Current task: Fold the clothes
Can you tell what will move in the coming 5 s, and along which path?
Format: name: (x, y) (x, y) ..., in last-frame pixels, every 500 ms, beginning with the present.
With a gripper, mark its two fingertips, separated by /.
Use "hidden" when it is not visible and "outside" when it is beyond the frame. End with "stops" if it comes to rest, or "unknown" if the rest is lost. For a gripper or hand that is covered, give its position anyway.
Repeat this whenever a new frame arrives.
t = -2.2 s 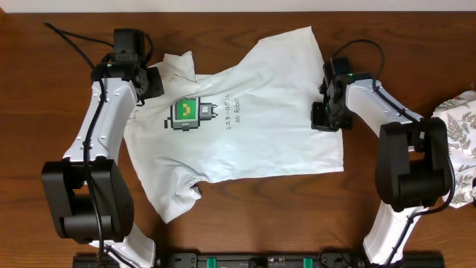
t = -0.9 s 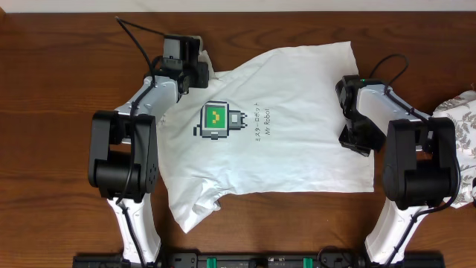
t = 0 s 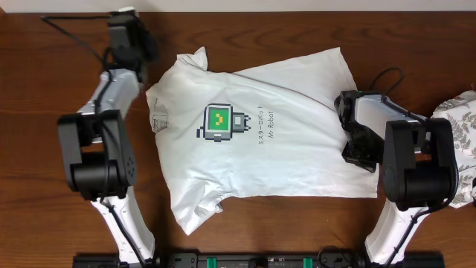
white T-shirt with robot print: (257, 136) (253, 135) (254, 135) (249, 134) (250, 133) (251, 133) (250, 133) (250, 133) (257, 131) (269, 129) (274, 129)
robot's left gripper: (132, 39)/(148, 35) (172, 81)/(178, 80) (174, 101)/(179, 100) (162, 104)/(166, 103) (155, 107)/(159, 106) (153, 110)/(165, 106) (187, 141)/(198, 140) (189, 173)/(199, 171) (186, 191)/(195, 190) (184, 189)/(192, 188) (181, 129)/(203, 125)
robot's right gripper: (373, 170)/(373, 170) (349, 128)/(357, 130) (336, 104)/(353, 108) (330, 140)/(330, 140) (349, 146)/(349, 146) (338, 89)/(342, 90) (310, 88)/(310, 88) (304, 88)/(304, 88) (327, 79)/(327, 79) (333, 80)/(339, 82) (335, 53)/(351, 57)

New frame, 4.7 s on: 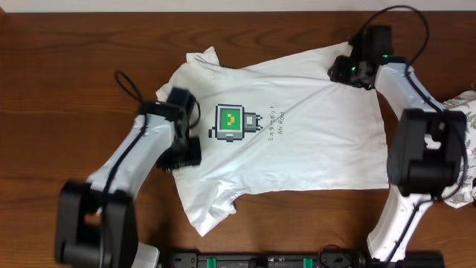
robot's left gripper: (182, 166)/(197, 163) (181, 128)/(203, 125) (192, 77)/(216, 76) (188, 65)/(211, 62) (183, 62)/(202, 55) (192, 63)/(205, 57) (192, 65)/(207, 58) (200, 61)/(201, 61) (199, 48)/(200, 47) (212, 70)/(213, 70) (211, 69)/(211, 69)
robot's right gripper: (330, 70)/(342, 74) (329, 68)/(346, 72) (317, 62)/(334, 63) (294, 69)/(311, 70) (291, 78)/(307, 79) (291, 81)/(307, 82) (292, 84)/(308, 85) (293, 85)/(308, 86) (296, 85)/(312, 86) (309, 82)/(329, 83) (352, 50)/(369, 55)

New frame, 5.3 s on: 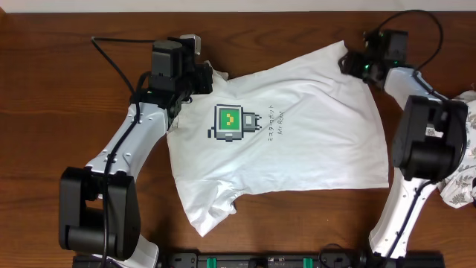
white T-shirt with robot print: (274, 130) (274, 128) (274, 128) (274, 128) (274, 128) (274, 128) (276, 127) (282, 121) (280, 126) (281, 130) (282, 133)
robot's left gripper: (210, 69)/(211, 69) (210, 69)/(211, 69) (210, 69)/(211, 69) (210, 69)/(211, 69) (210, 73)/(211, 73) (210, 73)/(211, 73) (210, 73)/(211, 73) (210, 72)/(211, 72) (203, 68)/(205, 68) (201, 78)/(202, 78) (200, 78)/(203, 77)
robot's right gripper: (340, 60)/(355, 65) (338, 52)/(351, 56) (343, 58)/(348, 60) (347, 47)/(363, 53) (334, 45)/(350, 49) (338, 50)/(343, 51) (355, 45)/(355, 45) (368, 29)/(368, 29) (365, 47)/(365, 47) (373, 50)/(373, 50) (383, 47)/(386, 48)

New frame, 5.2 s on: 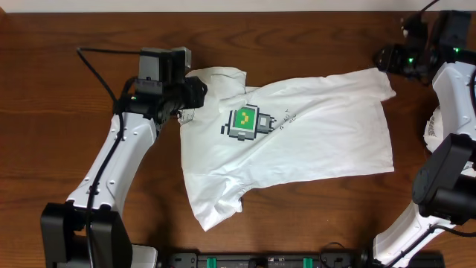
robot's left gripper: (198, 89)/(208, 88) (222, 96)/(238, 96) (226, 103)/(244, 102) (236, 99)/(236, 99) (228, 102)/(229, 102) (221, 109)/(222, 109) stops
robot's right gripper: (372, 59)/(387, 63) (367, 64)/(386, 71) (365, 64)/(383, 70) (365, 64)/(383, 70) (366, 64)/(385, 71) (367, 63)/(385, 69) (358, 61)/(375, 65) (346, 65)/(356, 67) (358, 71)/(358, 71) (363, 65)/(378, 70) (349, 74)/(366, 78)

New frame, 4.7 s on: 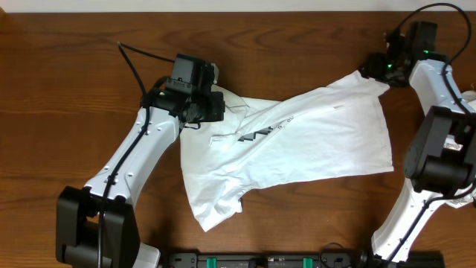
white T-shirt with robot print: (283, 141) (283, 141) (283, 140) (281, 142) (280, 144) (280, 144) (280, 144) (266, 145) (255, 148) (254, 149) (258, 148)
robot's left gripper: (221, 107)/(222, 107) (221, 107)/(222, 107) (221, 106)/(222, 106) (221, 105)/(223, 105) (216, 109)/(226, 108) (215, 114)/(233, 114) (221, 121)/(231, 121) (205, 109)/(205, 109) (195, 120)/(197, 120) (194, 136)/(196, 135) (194, 134)/(196, 134)
robot's right gripper: (359, 68)/(377, 73) (351, 75)/(358, 77) (368, 66)/(369, 66) (371, 81)/(372, 81) (385, 108)/(392, 109) (375, 99)/(394, 104) (359, 104)/(378, 109) (355, 110)/(374, 115) (346, 106)/(368, 111) (336, 90)/(354, 92) (334, 94)/(336, 95)

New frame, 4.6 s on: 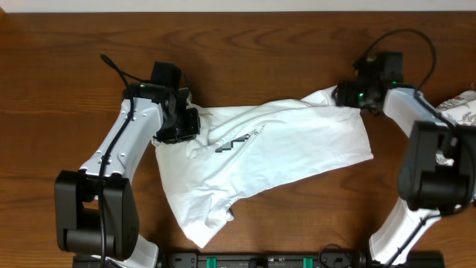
white T-shirt with robot print: (254, 150) (259, 147) (270, 144) (276, 143) (276, 143) (277, 143) (286, 141) stops
robot's left gripper: (194, 135)/(196, 134) (193, 134)/(196, 134) (191, 133)/(197, 132) (212, 117)/(223, 117) (223, 123)/(224, 122) (209, 129)/(210, 129) (205, 108)/(224, 108) (214, 116)/(227, 117) (219, 125)/(220, 125) (205, 118)/(215, 118) (208, 122)/(223, 123)
robot's right gripper: (332, 95)/(349, 98) (337, 94)/(337, 94) (364, 93)/(366, 93) (356, 76)/(381, 82) (333, 94)/(350, 97) (328, 109)/(336, 111) (337, 109)/(346, 111) stops

